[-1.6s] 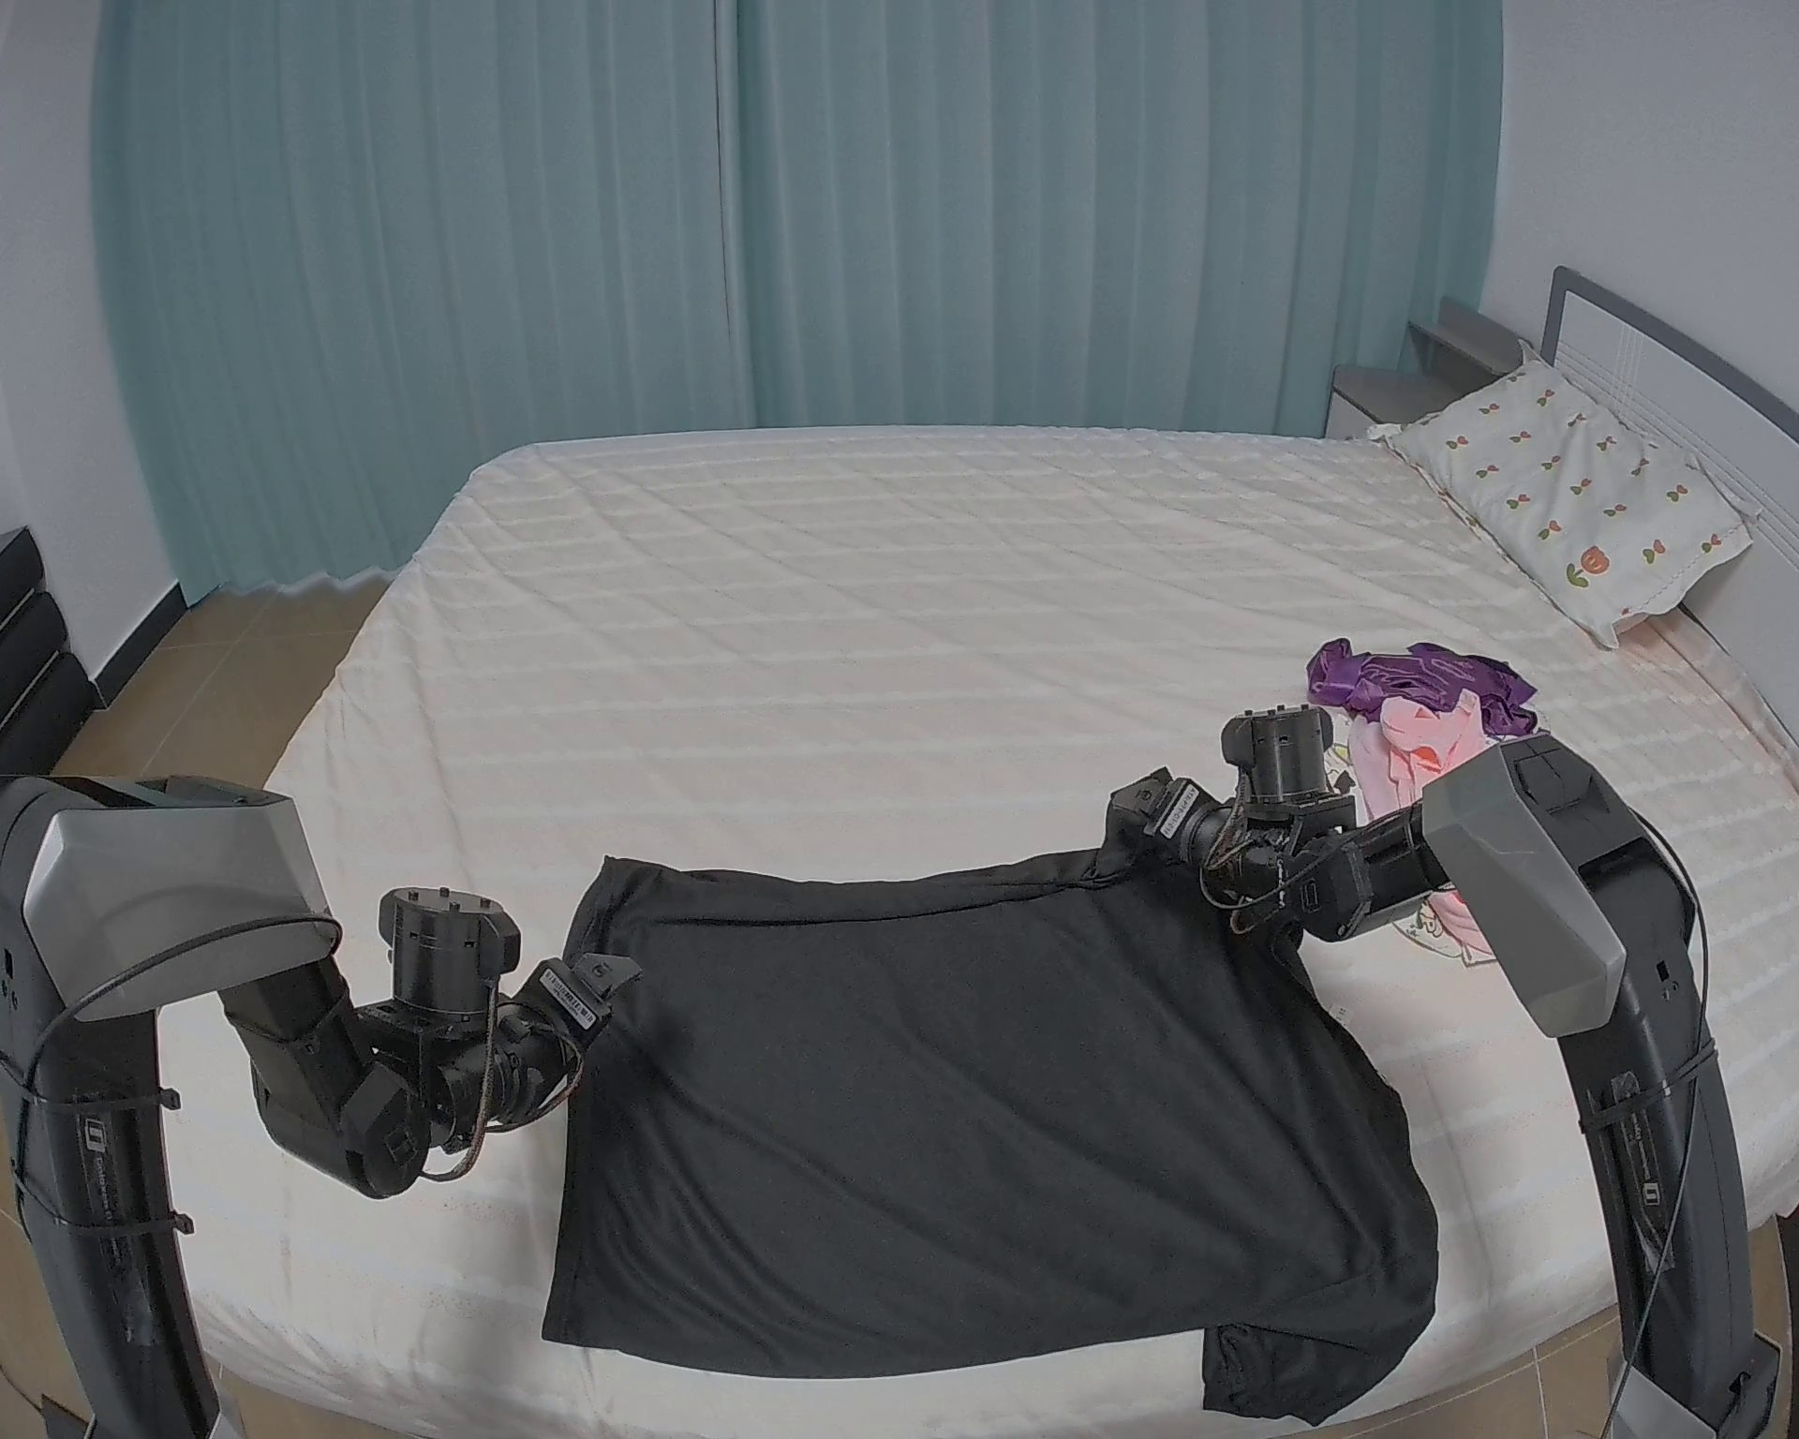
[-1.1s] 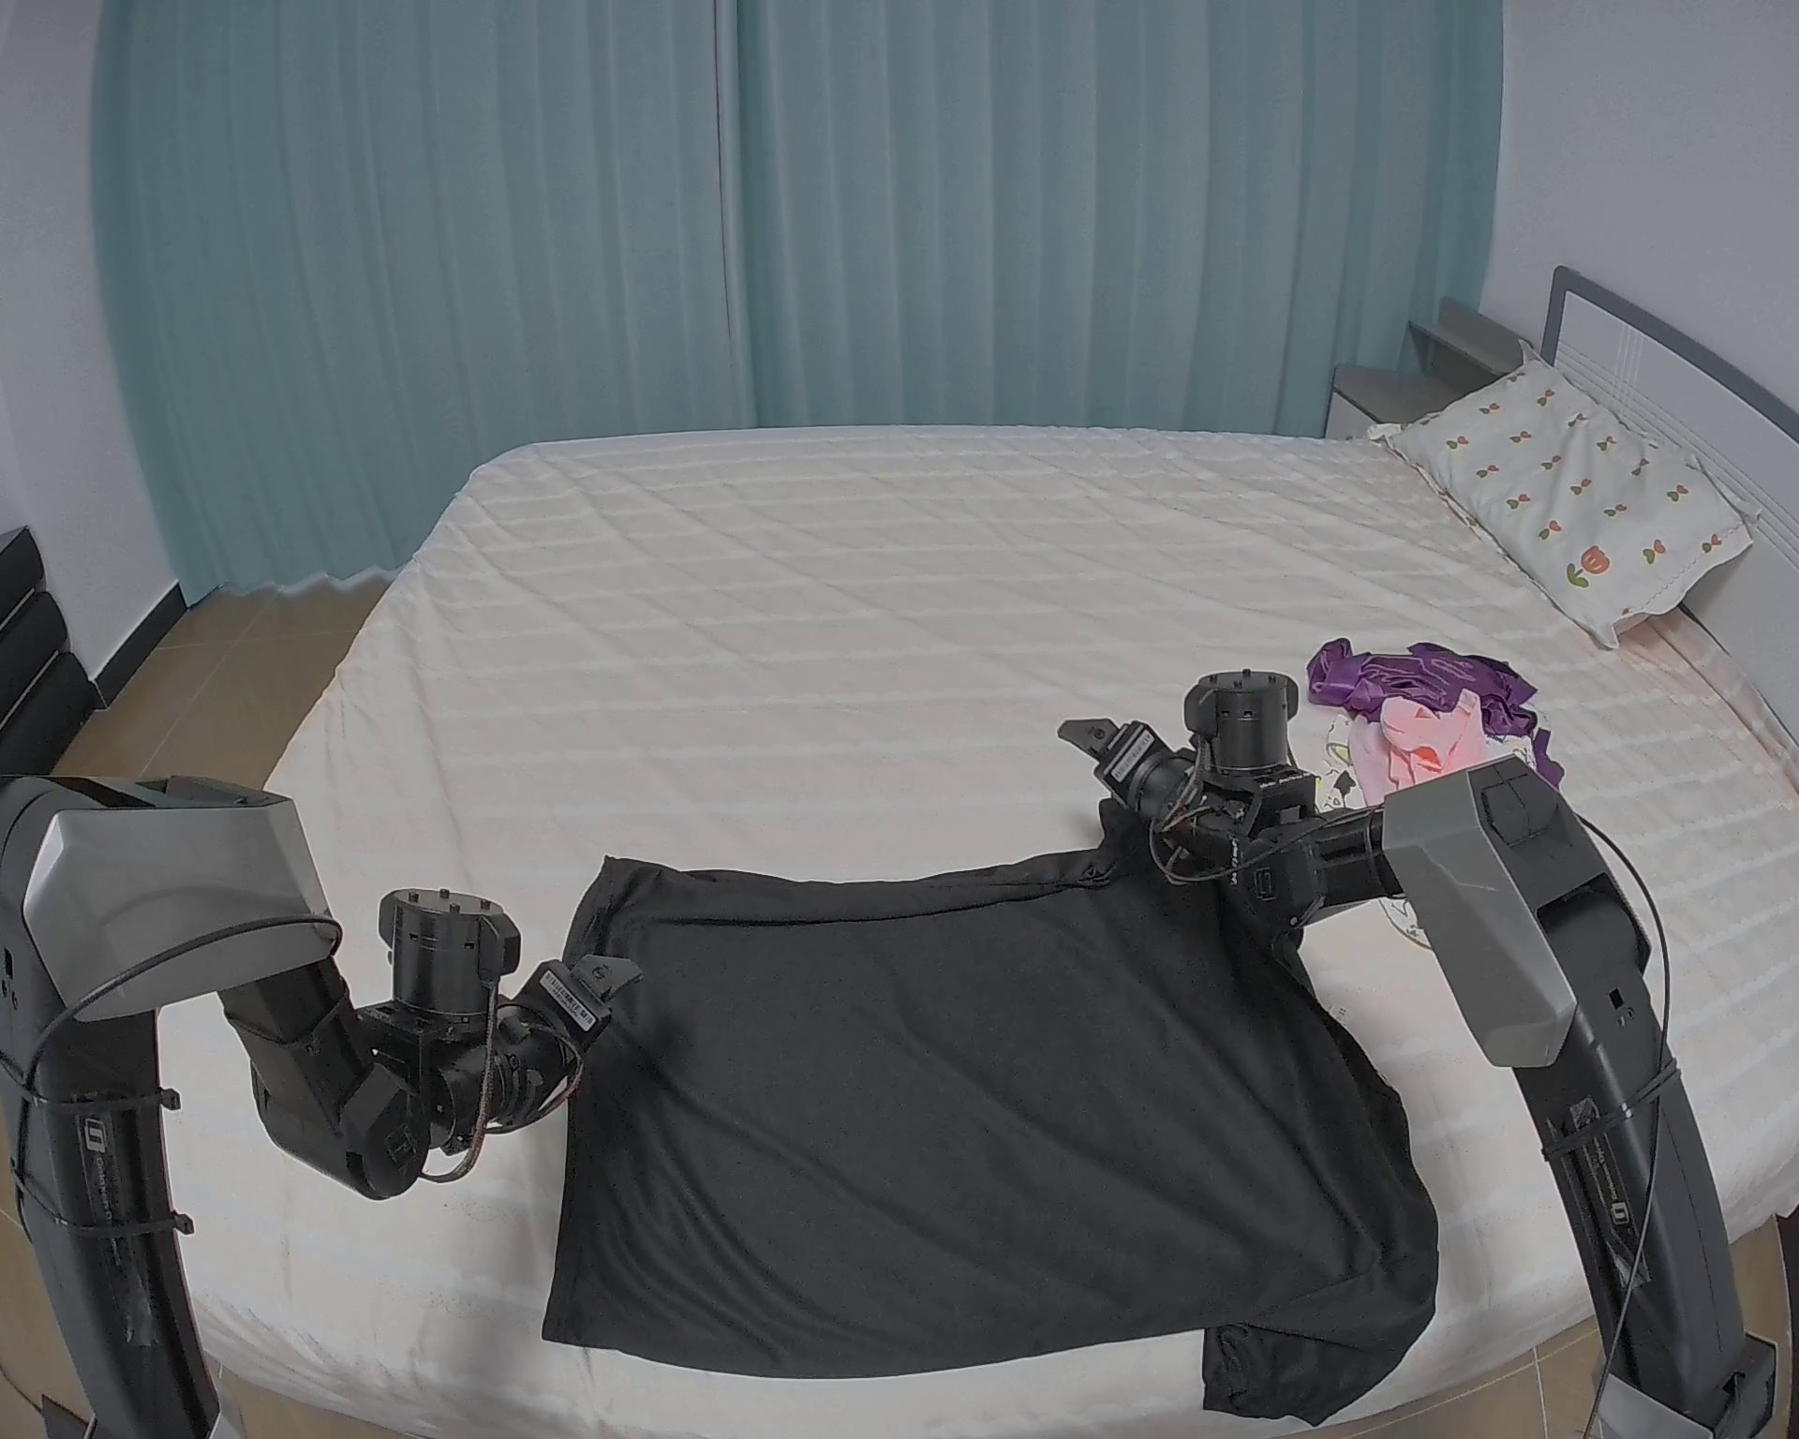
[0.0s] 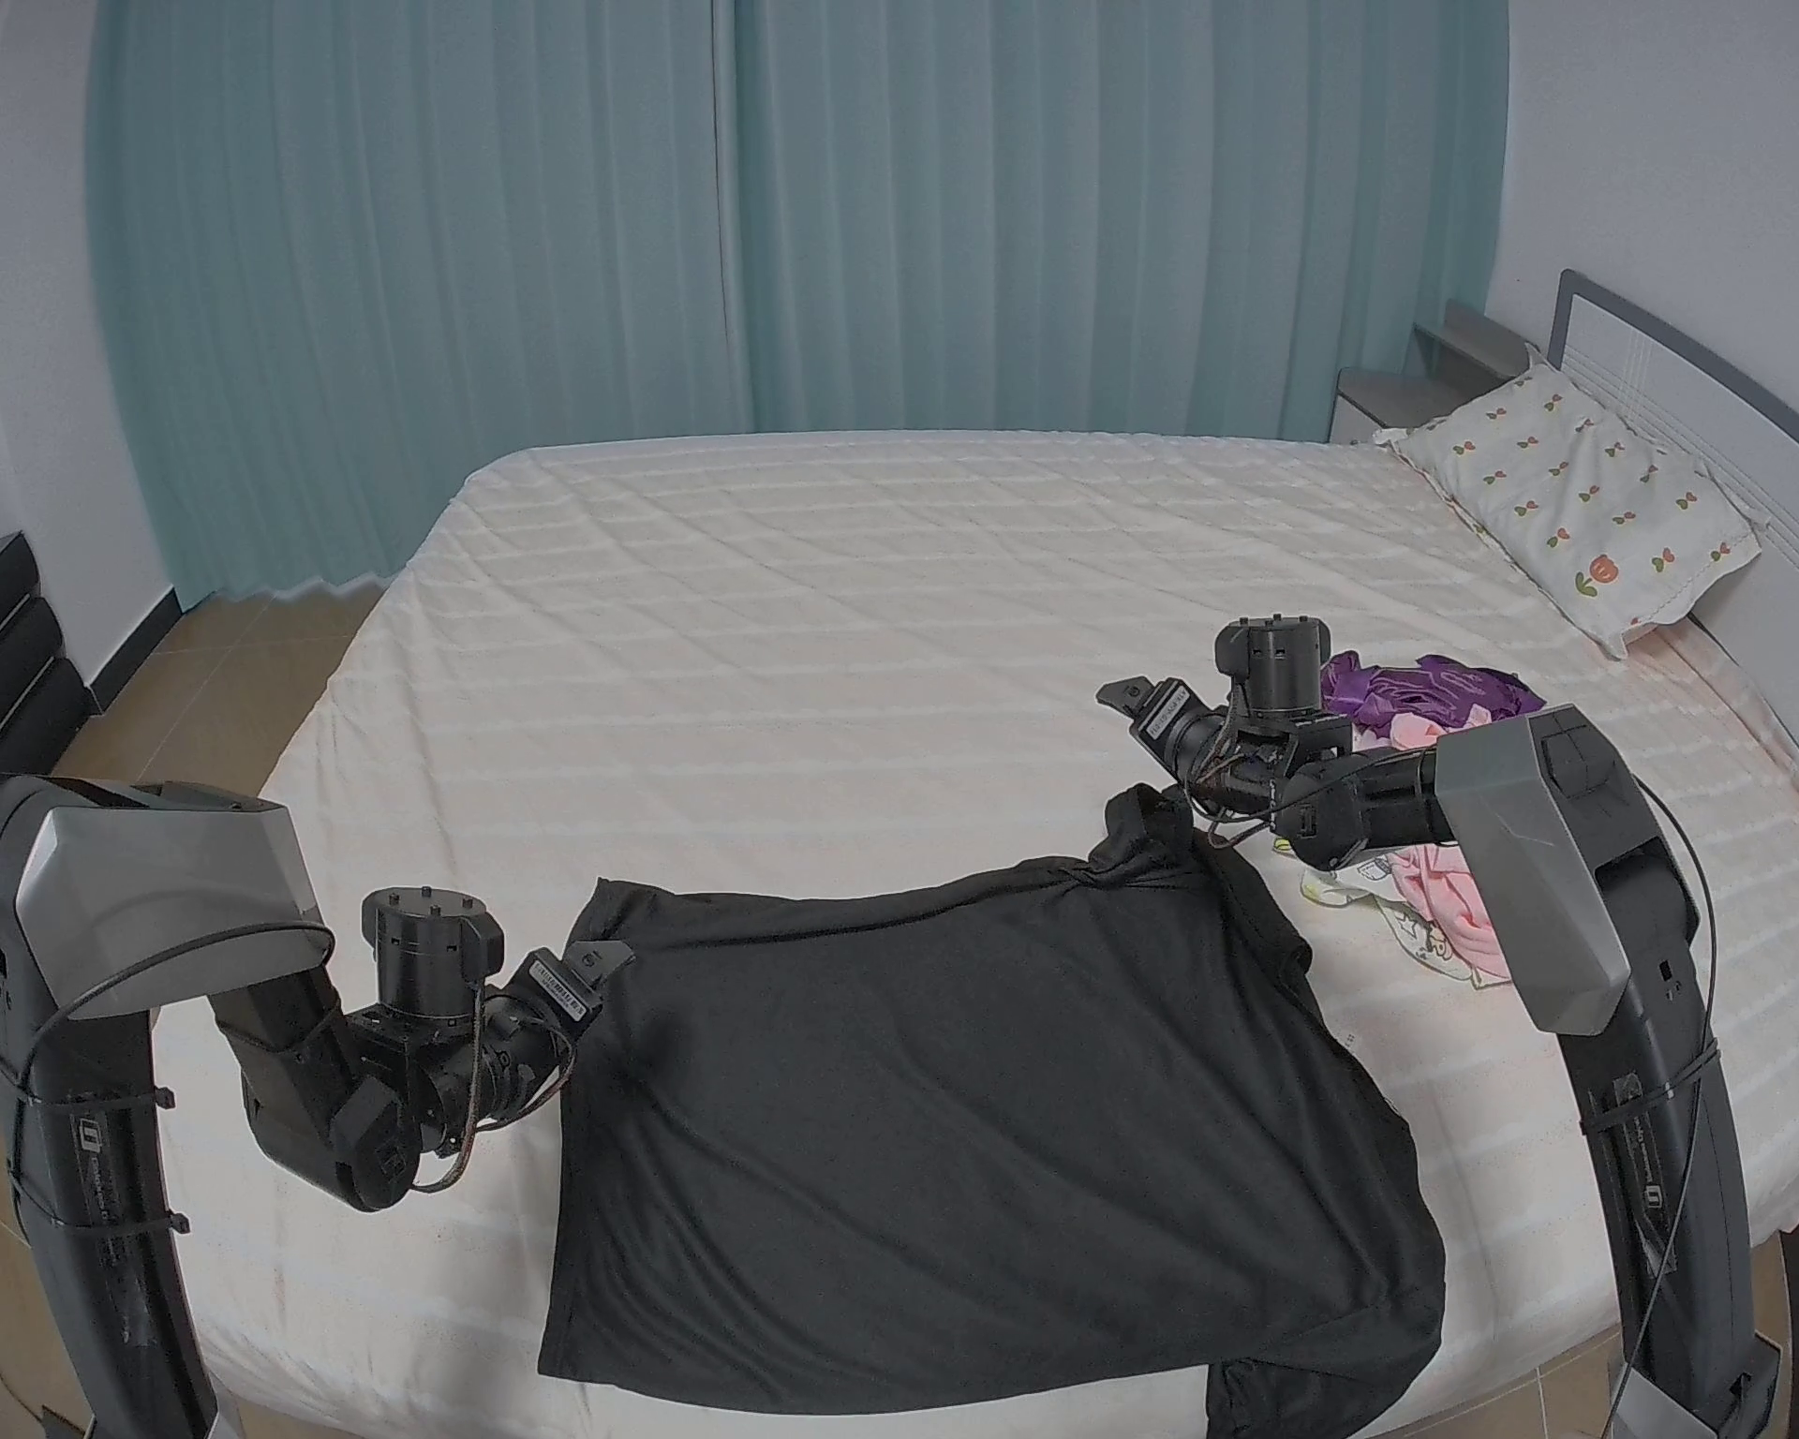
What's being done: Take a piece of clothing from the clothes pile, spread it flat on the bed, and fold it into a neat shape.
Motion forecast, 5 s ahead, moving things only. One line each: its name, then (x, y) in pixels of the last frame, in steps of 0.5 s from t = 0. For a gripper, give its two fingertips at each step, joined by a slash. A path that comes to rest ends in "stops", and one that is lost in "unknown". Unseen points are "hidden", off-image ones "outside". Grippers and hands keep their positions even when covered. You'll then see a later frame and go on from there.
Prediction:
robot's right gripper: (1108, 695)/(1180, 769) (1089, 801)/(1167, 868) (1071, 726)/(1136, 798) (1086, 727)/(1157, 797) (1133, 793)/(1207, 862) (1120, 770)/(1173, 855) (1136, 683)/(1182, 768) (1171, 749)/(1240, 818) (1218, 844)/(1296, 896) (1226, 915)/(1264, 929) (1293, 909)/(1298, 912)

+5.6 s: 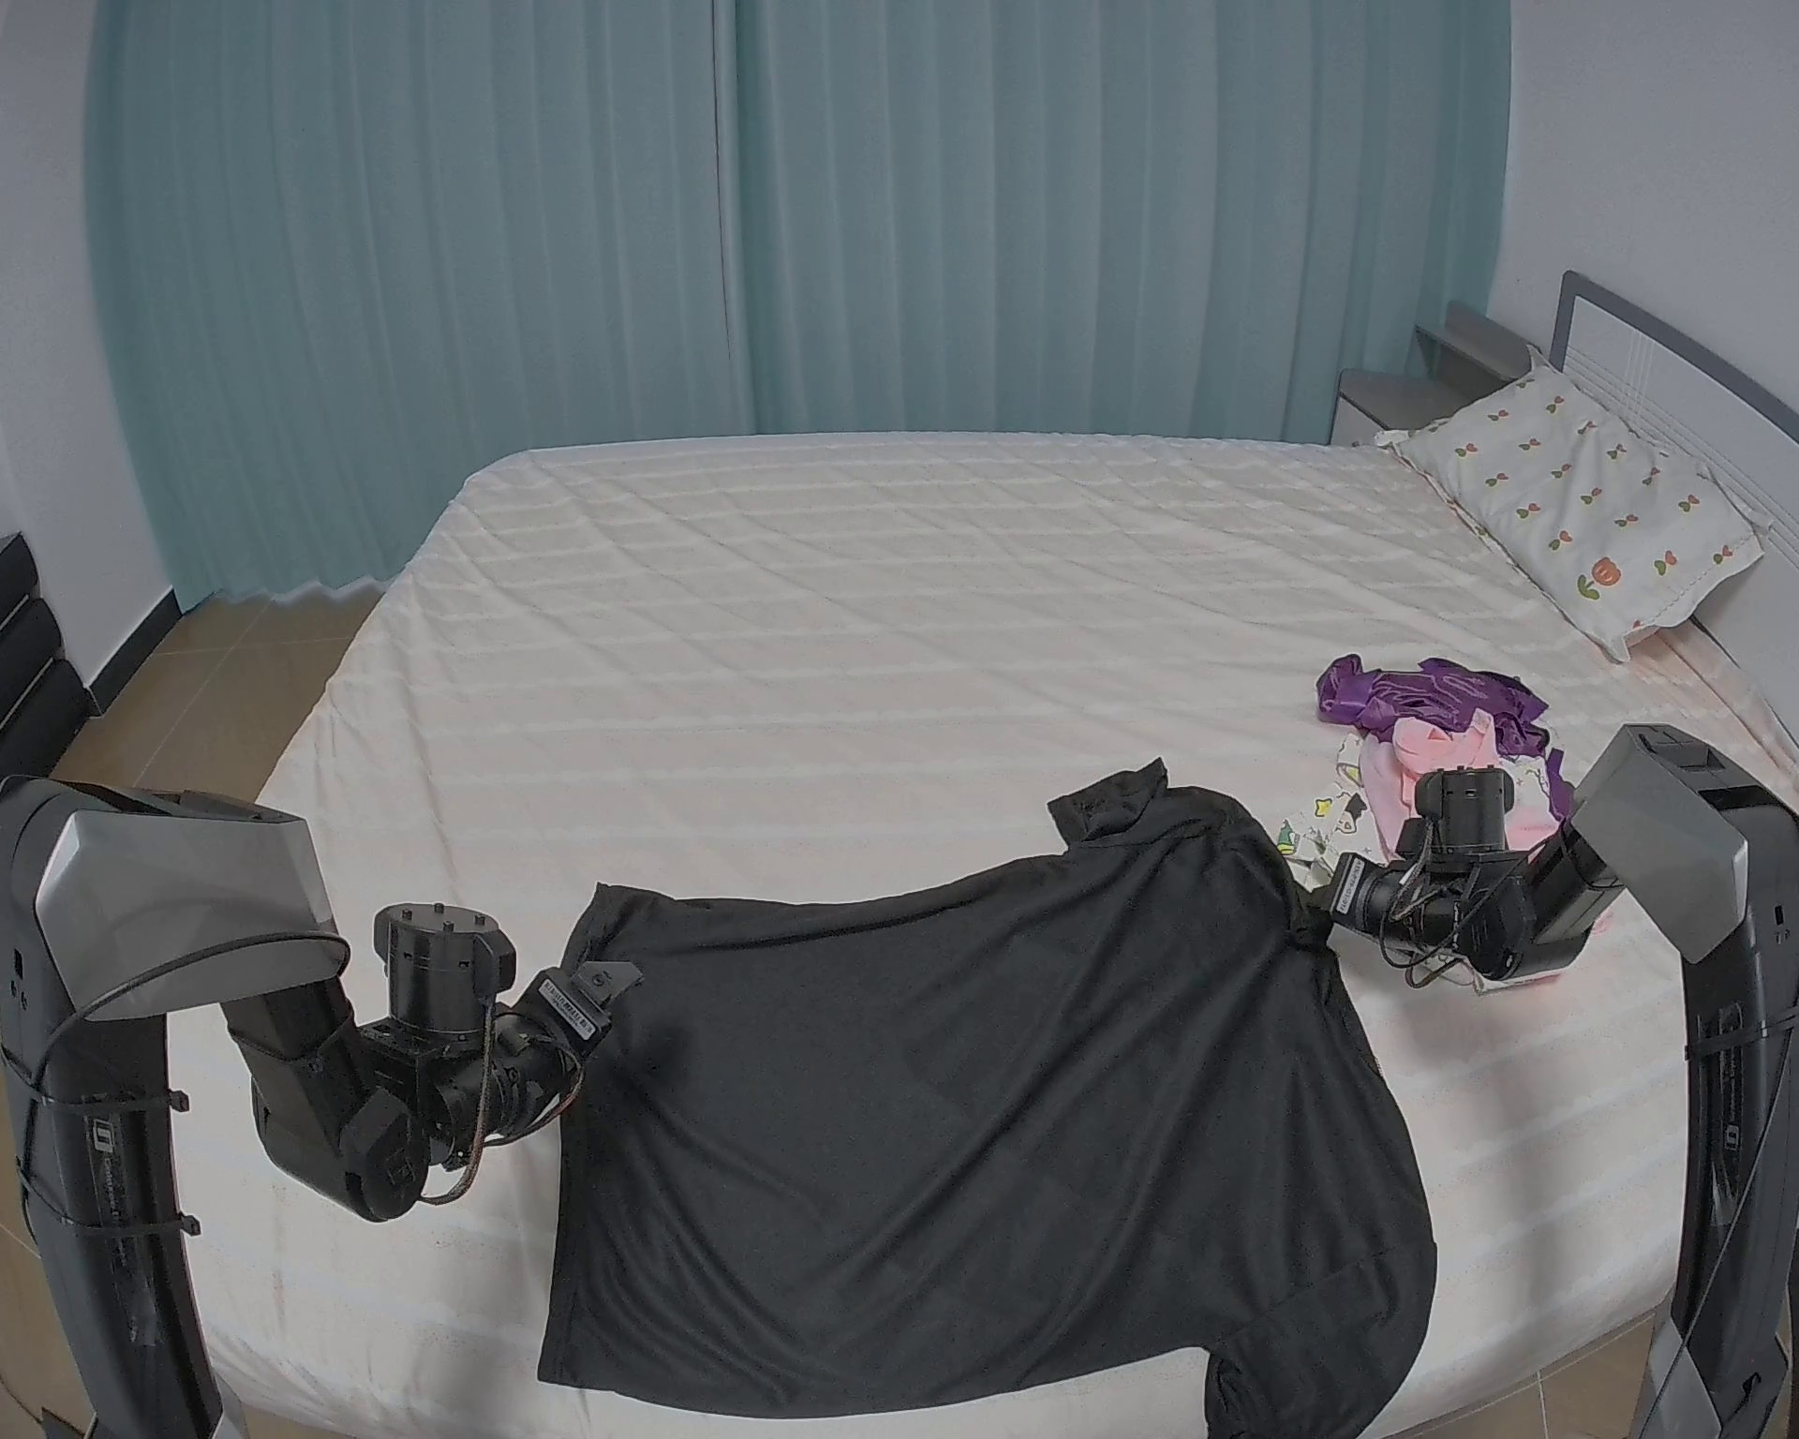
black T-shirt: (1001, 1124) (1001, 1124) (995, 1068) (987, 984) (984, 967) (980, 969) (974, 973) stops
robot's left gripper: (560, 1063)/(632, 975) (562, 1065)/(635, 977) (586, 1076)/(667, 993) (554, 1157)/(648, 1092) (549, 1196)/(655, 1151) (603, 1170)/(618, 1164) (564, 1199)/(570, 1197) (568, 1211)/(574, 1208) stops
robot's right gripper: (1319, 894)/(1337, 904) (1291, 893)/(1368, 941) (1318, 1021)/(1397, 1075) (1342, 1084)/(1413, 1147) (1338, 1110)/(1407, 1169) (1335, 1124)/(1405, 1182) (1334, 1158)/(1410, 1206) (1324, 1166)/(1402, 1204) (1315, 1105)/(1391, 1146) (1358, 1081)/(1362, 1084) (1350, 993)/(1354, 996)

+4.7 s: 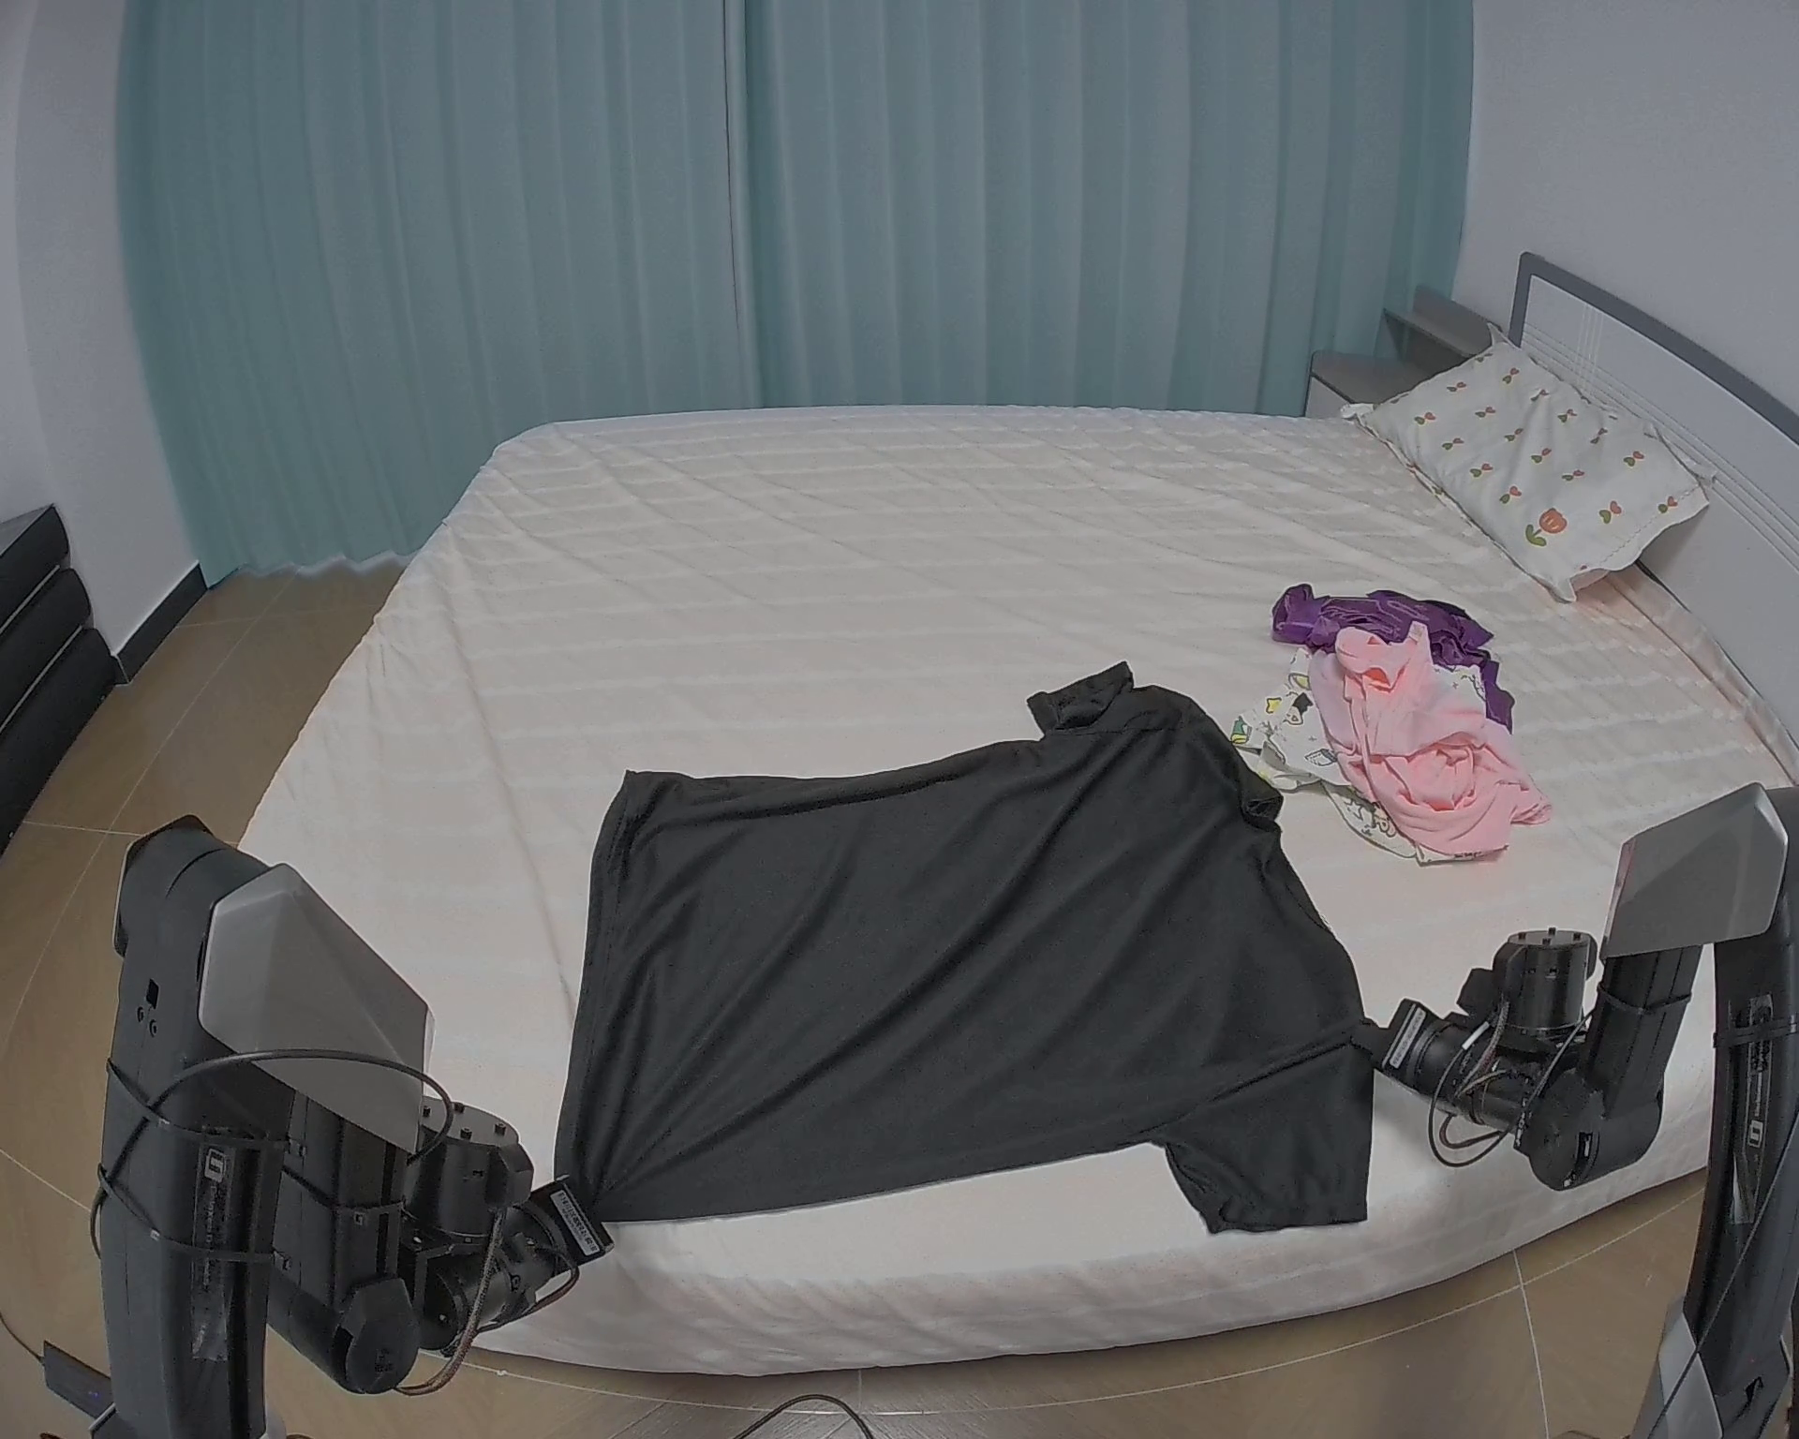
black T-shirt: (967, 967) (962, 962) (961, 961) (961, 961) (961, 961) (973, 977) (982, 994) (985, 1010) (982, 1026) (979, 1042) (979, 1044)
robot's left gripper: (571, 1212)/(577, 1209) (580, 1213)/(586, 1211) (582, 1213)/(587, 1211) (581, 1213)/(587, 1210) (581, 1213)/(587, 1210) (581, 1212)/(587, 1210) (574, 1222)/(580, 1220) (573, 1225)/(580, 1223) (556, 1286)/(563, 1285) (573, 1318)/(581, 1318) (566, 1256)/(574, 1256)
robot's right gripper: (1361, 1033)/(1365, 1035) (1316, 973)/(1355, 999) (1326, 1049)/(1396, 1095) (1294, 1111)/(1373, 1146) (1287, 1115)/(1355, 1138) (1376, 1166)/(1380, 1168) (1415, 1208)/(1420, 1209) (1444, 1272)/(1449, 1273) (1459, 1256)/(1464, 1257) (1463, 1256)/(1468, 1257) (1469, 1194)/(1474, 1195)

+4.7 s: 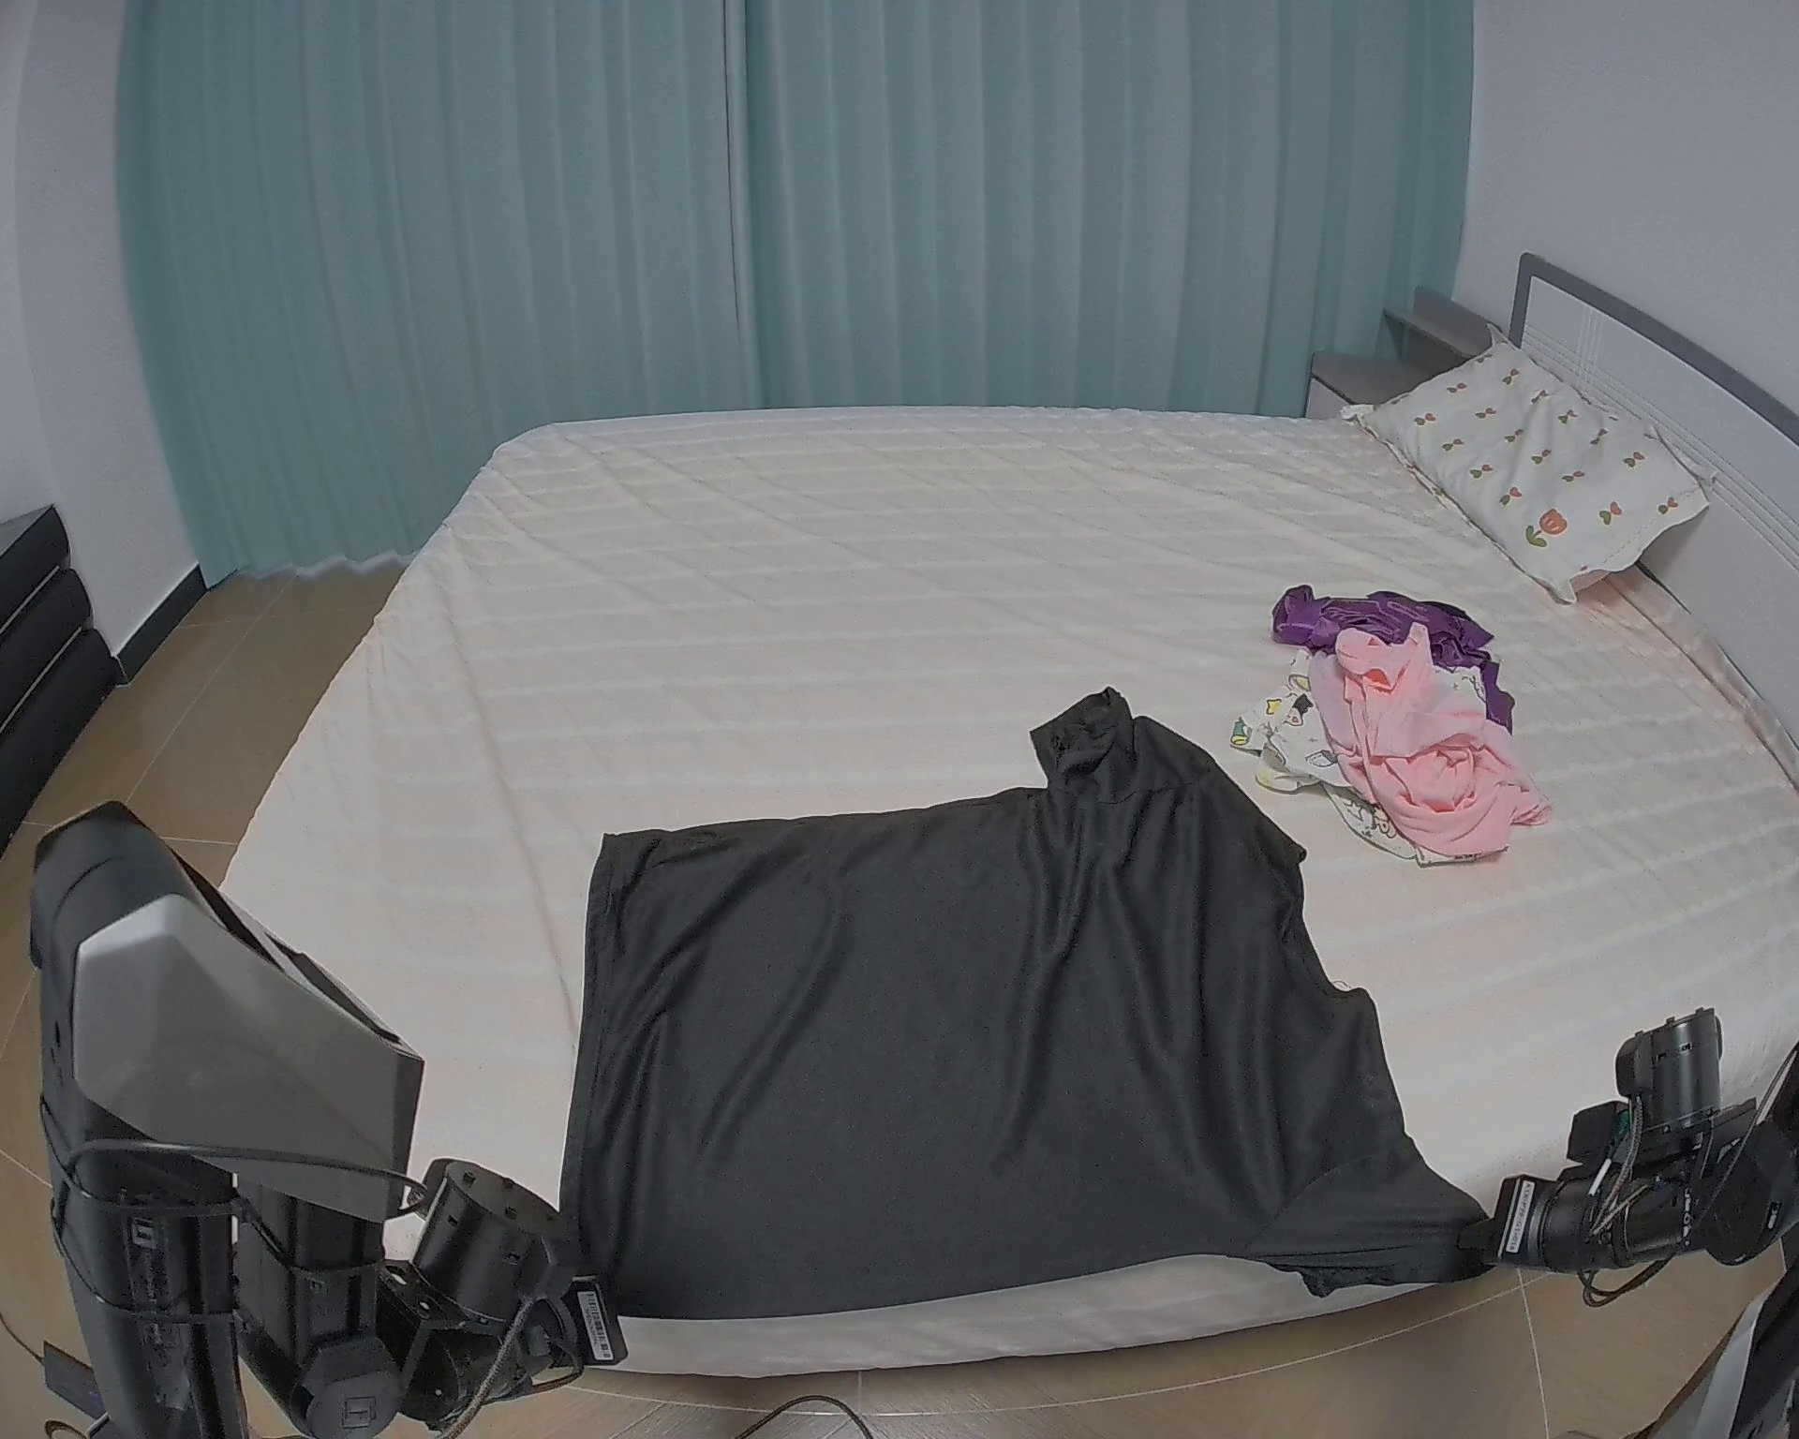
black T-shirt: (978, 1048) (979, 1041) (980, 1033) (981, 1026) (981, 1028) (979, 999) (978, 979) stops
robot's left gripper: (574, 1300)/(581, 1299) (564, 1264)/(572, 1264) (573, 1204)/(581, 1203) (554, 1235)/(562, 1234) (552, 1269)/(561, 1268) (568, 1162)/(576, 1160) (561, 1084)/(569, 1081) (561, 1052)/(569, 1049) (599, 1027)/(606, 1024) (615, 1016)/(633, 1005) (560, 1039)/(656, 969)
robot's right gripper: (1468, 1236)/(1473, 1237) (1473, 1166)/(1477, 1167) (1470, 1148)/(1475, 1150) (1493, 1178)/(1498, 1179) (1496, 1181)/(1501, 1181) (1487, 1111)/(1492, 1111) (1466, 1020)/(1470, 1021) (1440, 979)/(1445, 980) (1405, 958)/(1409, 960) (1370, 955)/(1383, 962) (1352, 914)/(1410, 985)

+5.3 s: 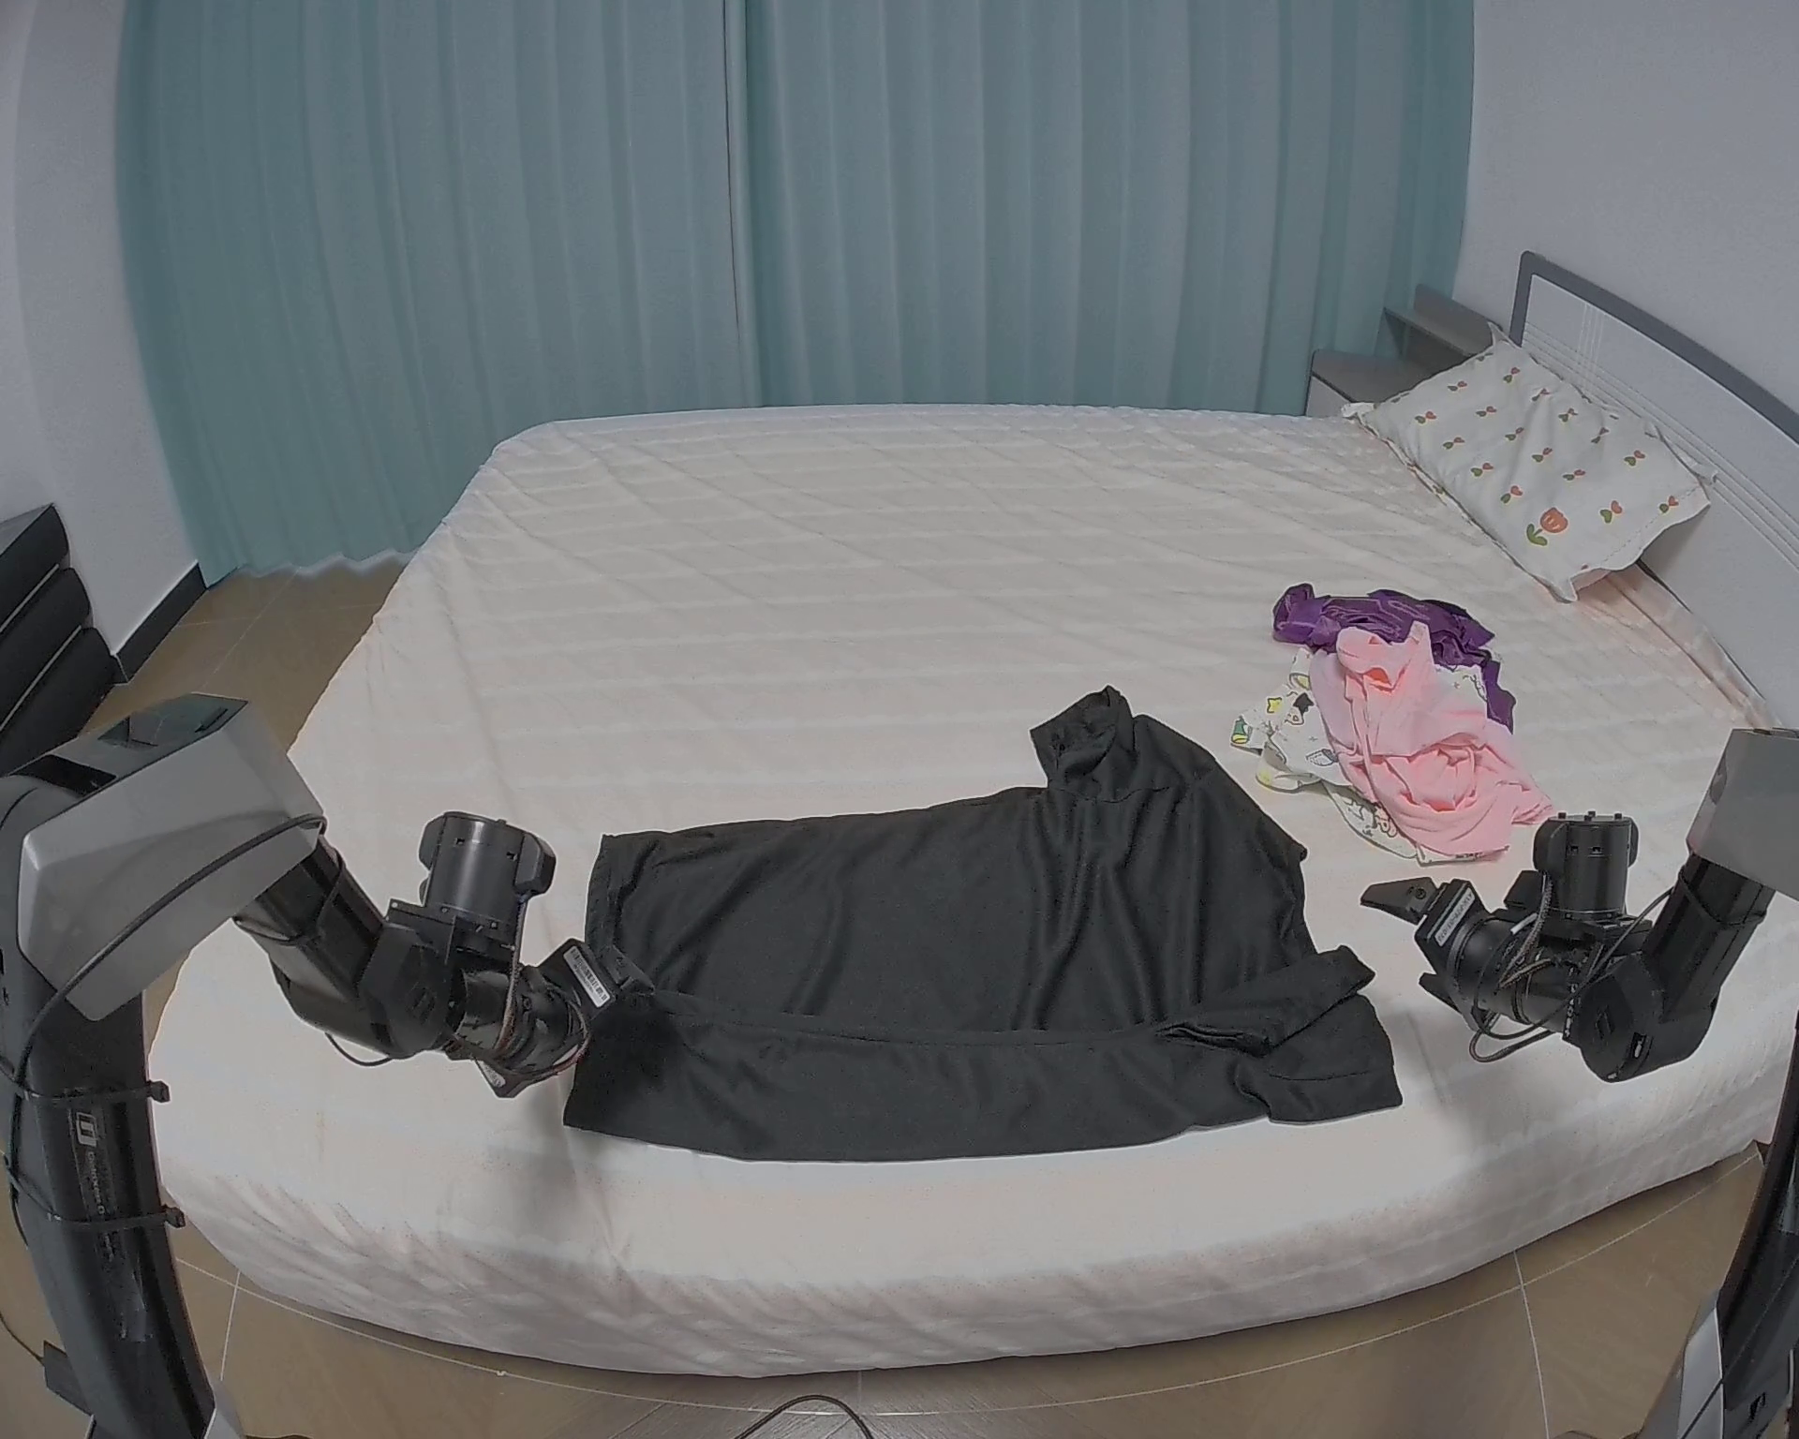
robot's right gripper: (1369, 895)/(1424, 976) (1287, 958)/(1360, 1031) (1273, 953)/(1344, 1028) (1303, 977)/(1315, 991) (1317, 982)/(1321, 987) (1320, 977)/(1324, 981) (1334, 992)/(1339, 997) (1343, 989)/(1347, 994) (1344, 973)/(1349, 977) (1308, 996)/(1398, 1060) (1314, 997)/(1407, 1054)

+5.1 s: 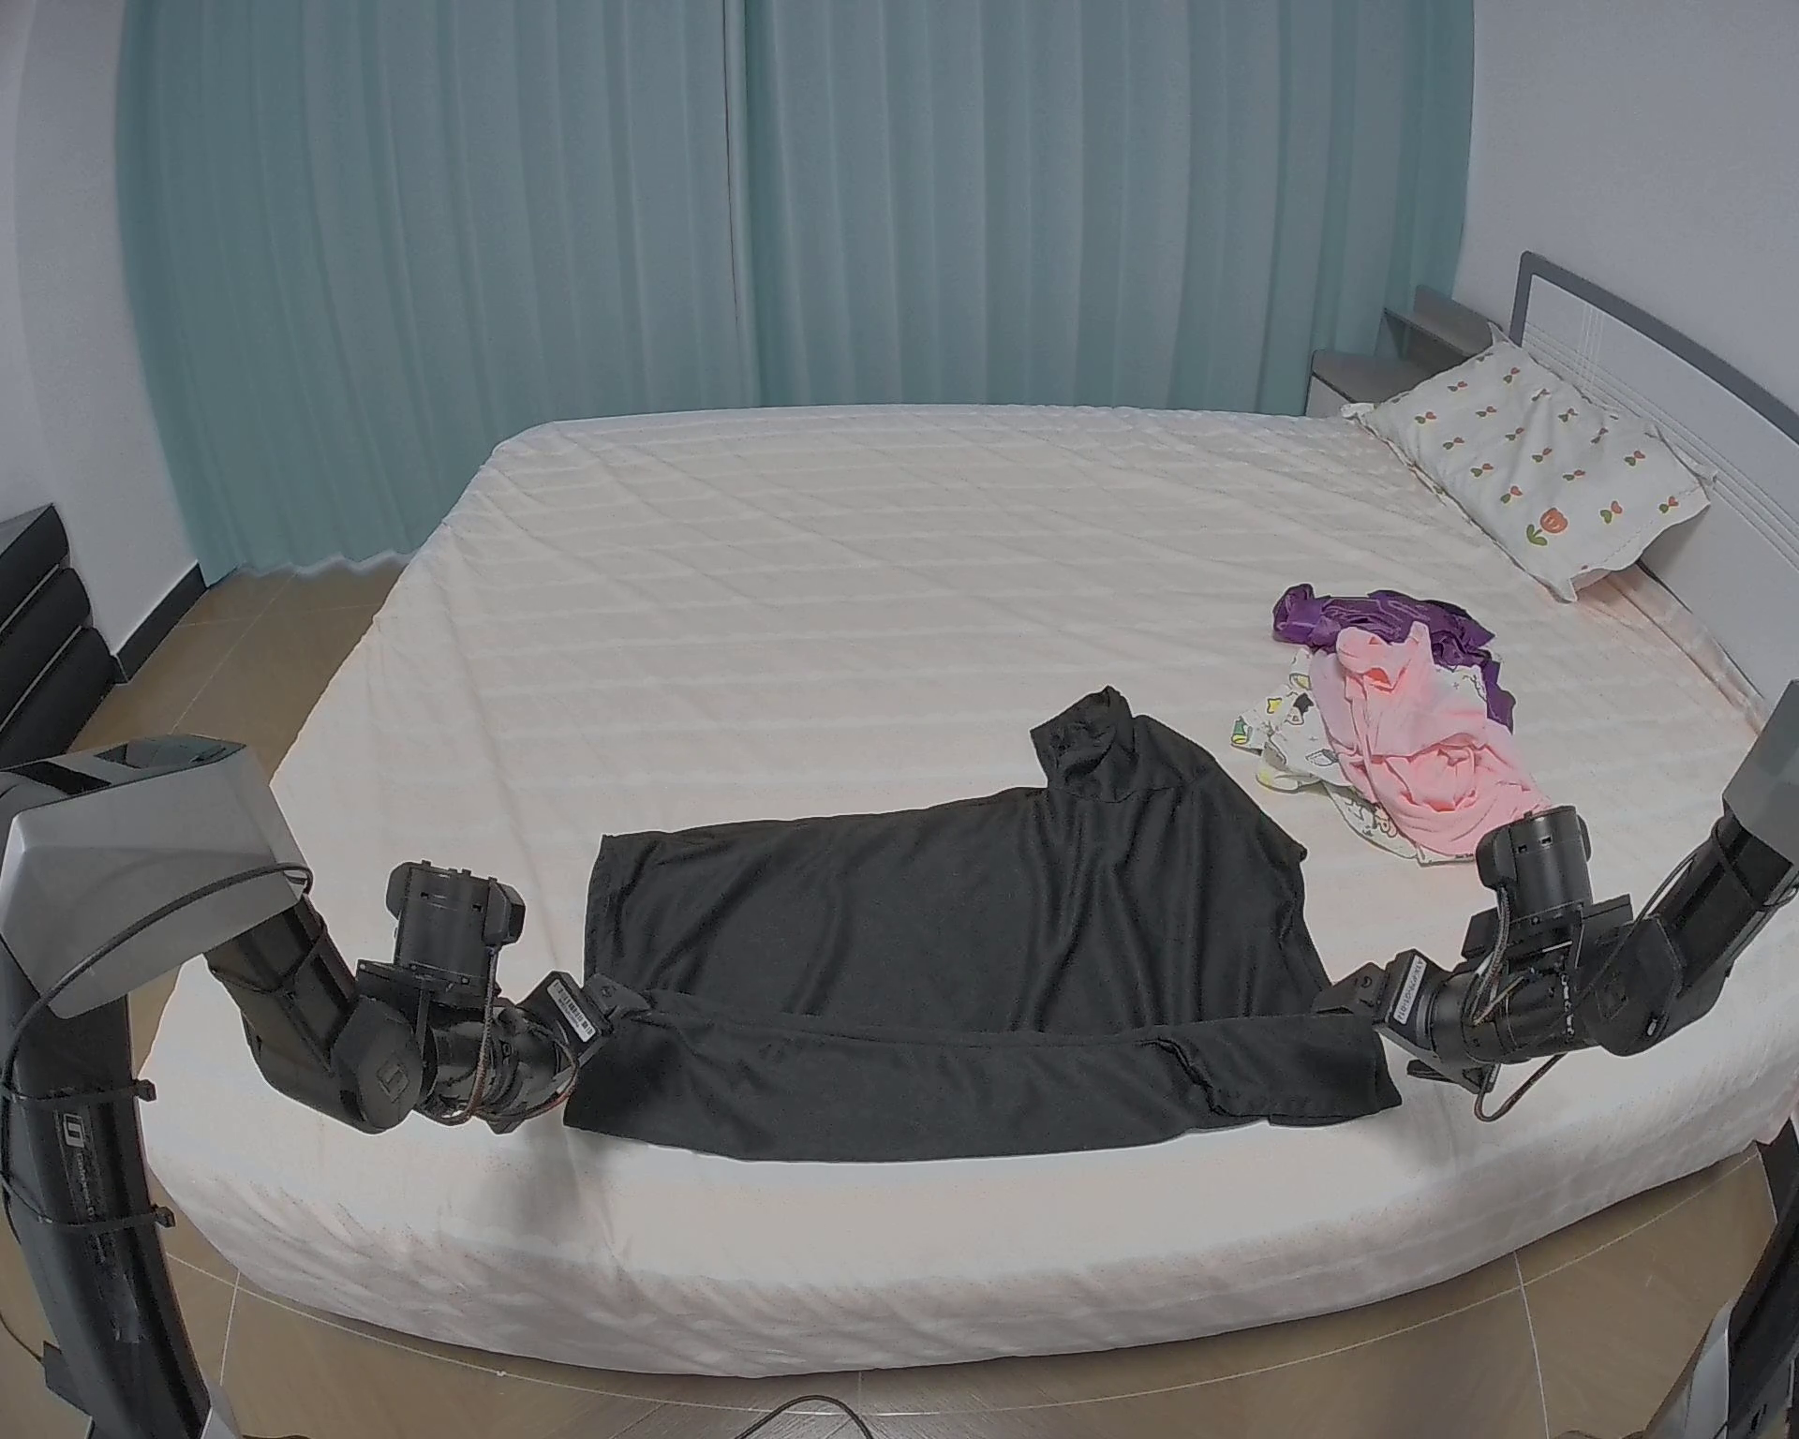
robot's left gripper: (555, 1091)/(641, 1010) (561, 1063)/(647, 985) (589, 1006)/(689, 954) (603, 1012)/(696, 977) (590, 998)/(596, 995) stops
robot's right gripper: (1320, 1003)/(1411, 1061) (1334, 1004)/(1416, 1066) (1318, 1021)/(1401, 1079) (1310, 1025)/(1394, 1082) (1305, 1019)/(1391, 1071) (1284, 1005)/(1377, 1036) (1264, 1001)/(1352, 1034) (1304, 1023)/(1313, 1027) (1347, 975)/(1351, 978) (1339, 927)/(1343, 931) (1330, 938)/(1334, 941)

